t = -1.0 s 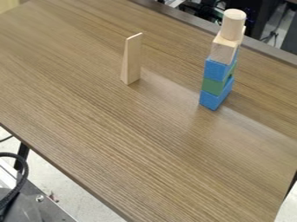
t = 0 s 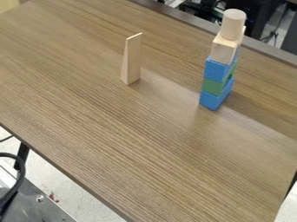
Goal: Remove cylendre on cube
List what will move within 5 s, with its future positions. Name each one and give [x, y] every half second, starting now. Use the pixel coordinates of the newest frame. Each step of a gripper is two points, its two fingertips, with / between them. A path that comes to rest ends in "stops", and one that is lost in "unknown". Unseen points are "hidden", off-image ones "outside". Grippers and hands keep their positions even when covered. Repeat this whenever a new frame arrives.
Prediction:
wooden cylinder: [233, 25] [233, 25] [233, 25] [233, 25] [233, 25] [231, 20] [228, 13] [207, 13] [182, 23] [177, 37] [175, 44]
black robot gripper: outside outside outside [217, 8]/[261, 19] [214, 20]/[255, 31] [215, 19]/[249, 29] [215, 14]/[243, 22] [194, 12]/[219, 19] [170, 21]/[194, 27] [167, 36]/[188, 43] [162, 44]/[185, 52]

